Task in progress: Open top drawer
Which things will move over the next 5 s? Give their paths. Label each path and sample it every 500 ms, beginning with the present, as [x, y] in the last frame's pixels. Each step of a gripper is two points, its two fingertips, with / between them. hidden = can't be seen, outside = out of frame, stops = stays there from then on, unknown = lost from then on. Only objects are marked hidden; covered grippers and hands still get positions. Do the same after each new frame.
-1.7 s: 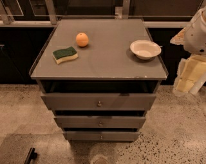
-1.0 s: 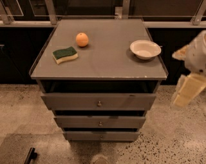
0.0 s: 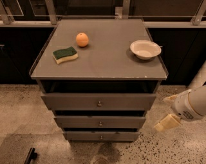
robot gripper: [164, 100]/[156, 129] [160, 110]/[157, 120] [159, 112]/[157, 115] [151, 112]/[151, 114] [146, 105]/[146, 107] [144, 98]/[143, 100] [141, 96]/[141, 99] [139, 95]/[139, 97] [139, 95]/[139, 97] [138, 95]/[138, 97] [139, 93]/[138, 95]

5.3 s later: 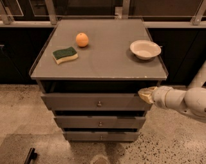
robot gripper: [139, 91]/[138, 93] [140, 87]/[139, 89] [138, 85]/[138, 87] [136, 84]/[135, 86] [133, 83]/[133, 85] [130, 83]/[130, 85] [129, 84]/[129, 86] [131, 87]/[131, 90] [131, 88]/[131, 90] [134, 93]/[133, 95] [134, 92]/[133, 94]

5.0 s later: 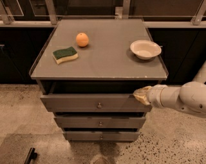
gray drawer with metal knob: [99, 98] [99, 98] [99, 98] [99, 98] [99, 98] [99, 98] [99, 99] [99, 100] [99, 100] [98, 102] [98, 103]
robot gripper: [134, 92]/[133, 94] [133, 89]/[133, 92] [132, 89]/[132, 91] [130, 89]/[129, 91] [129, 88]/[129, 90] [129, 88]/[129, 91] [129, 89]/[128, 92] [129, 90]/[128, 93] [129, 92]/[128, 94] [128, 94]/[127, 97] [127, 95]/[127, 98]

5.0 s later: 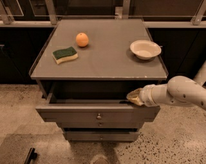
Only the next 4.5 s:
gray drawer with metal knob: [98, 103] [98, 104] [98, 105] [98, 106] [98, 108] stops
robot gripper: [127, 95]/[127, 98] [125, 99]/[124, 102] [124, 101]/[123, 104] [123, 104]/[122, 106] [123, 106]/[122, 109] [120, 109]/[119, 112] [116, 107]/[115, 110] [115, 102]/[114, 106] [118, 98]/[110, 112] [121, 94]/[108, 119]

